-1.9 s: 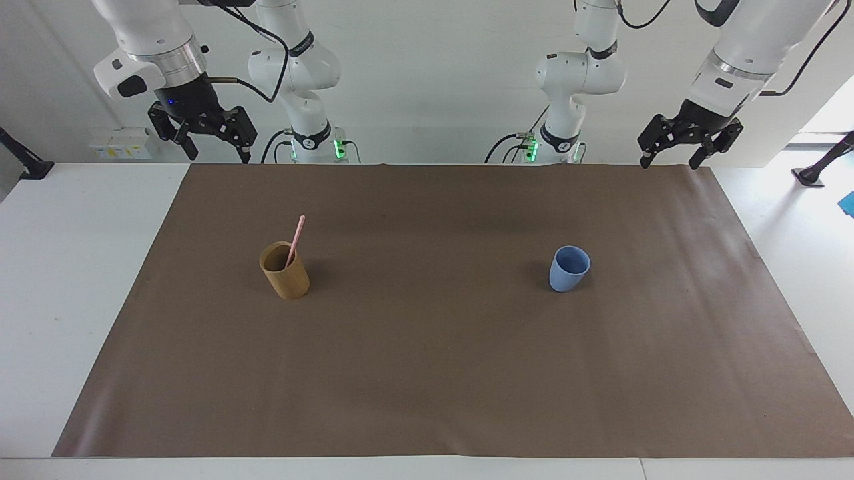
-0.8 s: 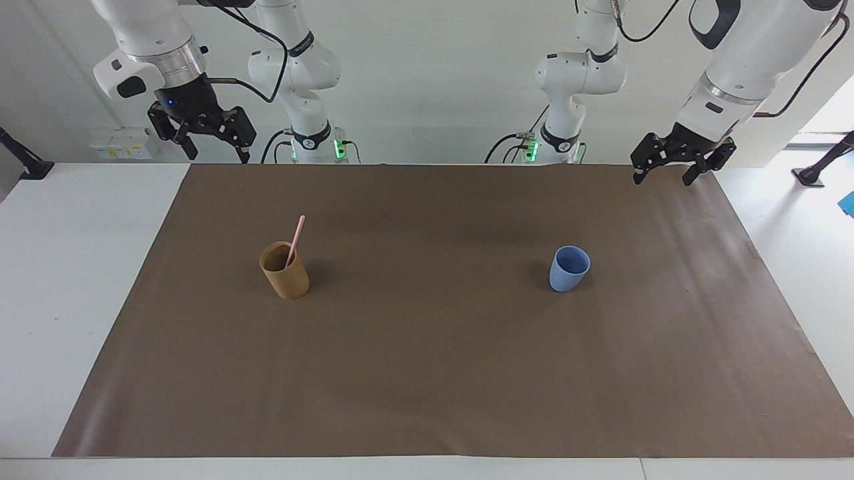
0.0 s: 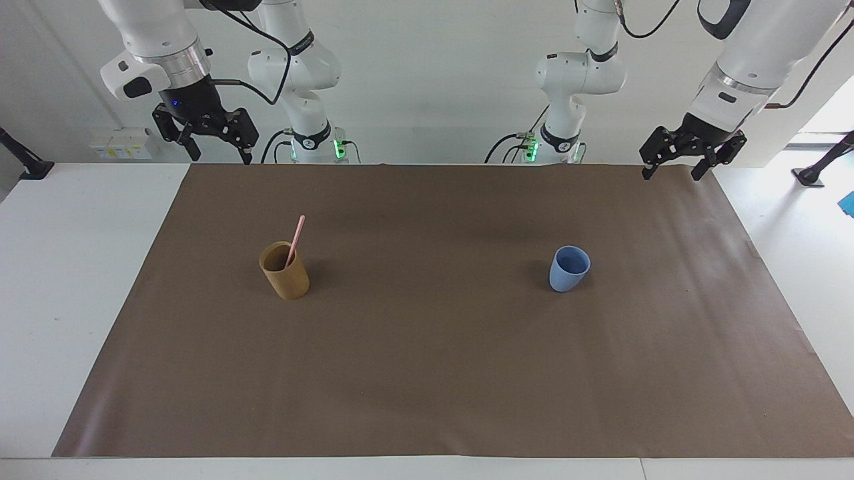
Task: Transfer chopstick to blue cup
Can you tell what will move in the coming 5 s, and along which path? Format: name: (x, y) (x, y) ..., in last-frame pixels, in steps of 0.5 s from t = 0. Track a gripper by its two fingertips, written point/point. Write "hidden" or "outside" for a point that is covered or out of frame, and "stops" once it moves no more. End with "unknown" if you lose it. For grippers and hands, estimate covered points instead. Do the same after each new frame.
blue cup: (568, 268) (568, 268) (568, 268) (568, 268) (568, 268) (568, 268) (568, 267) (567, 263) (508, 256) (457, 261) (438, 262)
robot's left gripper: (649, 176)/(695, 176) (647, 176)/(693, 177) (624, 215)/(666, 215) (587, 238)/(625, 237) (566, 252)/(602, 251) (566, 262)/(601, 261) (577, 266)/(589, 266) (591, 268)/(593, 268) (525, 257)/(527, 257) (469, 261)/(471, 261) (448, 263)/(450, 264)
robot's right gripper: (198, 157)/(247, 161) (199, 158)/(247, 162) (199, 162)/(247, 166) (211, 182)/(258, 185) (232, 200)/(276, 202) (263, 216)/(307, 215) (276, 226)/(318, 224) (278, 227)/(319, 224) (278, 226)/(319, 223) (280, 227)/(316, 225) (290, 229)/(304, 228)

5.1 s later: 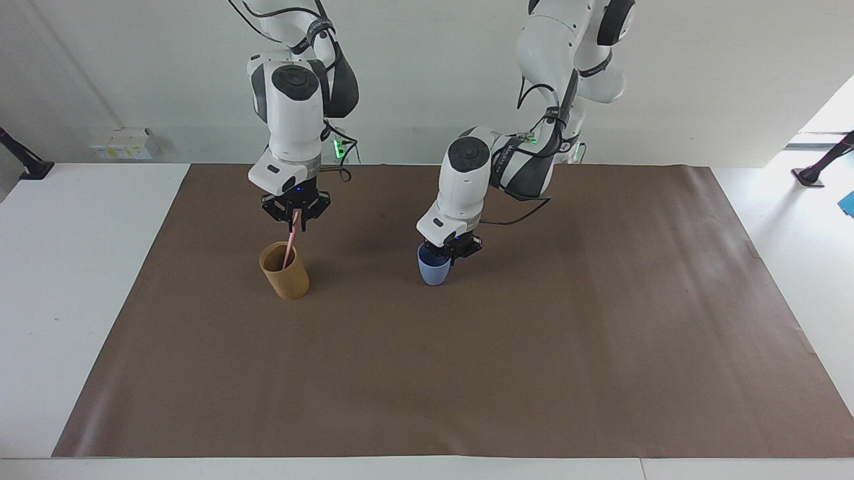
pink chopstick: (288, 251) (287, 251) (285, 252) (282, 252) (277, 252) (277, 238) (288, 211) (335, 194) (393, 193) (428, 211) (438, 227)
robot's left gripper: (448, 264)/(450, 264) (446, 263)/(472, 263) (506, 233)/(549, 231) (591, 220)/(633, 218) (653, 191)/(697, 193) (662, 151)/(708, 154) (663, 140)/(711, 144) stops
robot's right gripper: (291, 229)/(302, 228) (289, 229)/(296, 229) (282, 227)/(293, 228) (280, 224)/(290, 225) (277, 223)/(281, 224) (275, 208)/(278, 209) (280, 172)/(284, 172) (326, 158)/(329, 159) (393, 154)/(396, 155) (432, 179)/(435, 180) (440, 196)/(443, 197)

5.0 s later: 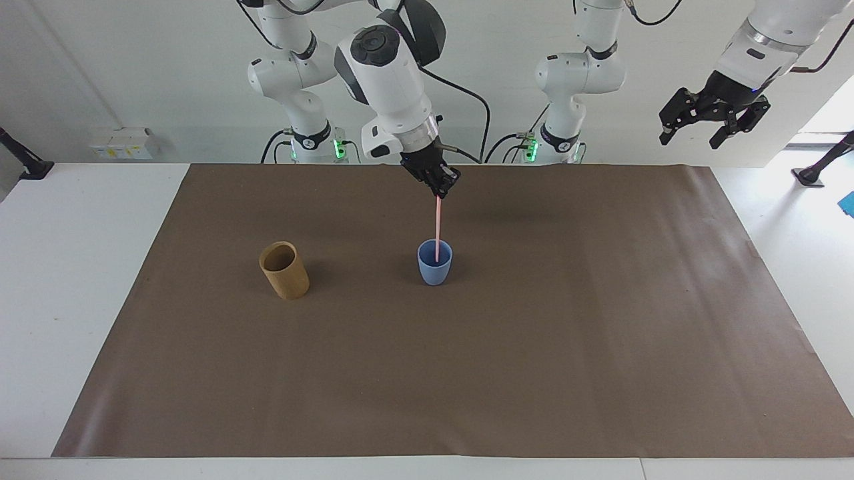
robot's right gripper: (439, 195)/(442, 196) (439, 215)/(442, 216) (433, 221)/(441, 225) (423, 220)/(445, 229) (369, 223)/(407, 231) (263, 193)/(309, 196) (225, 176)/(273, 181) (211, 177)/(260, 182) stops

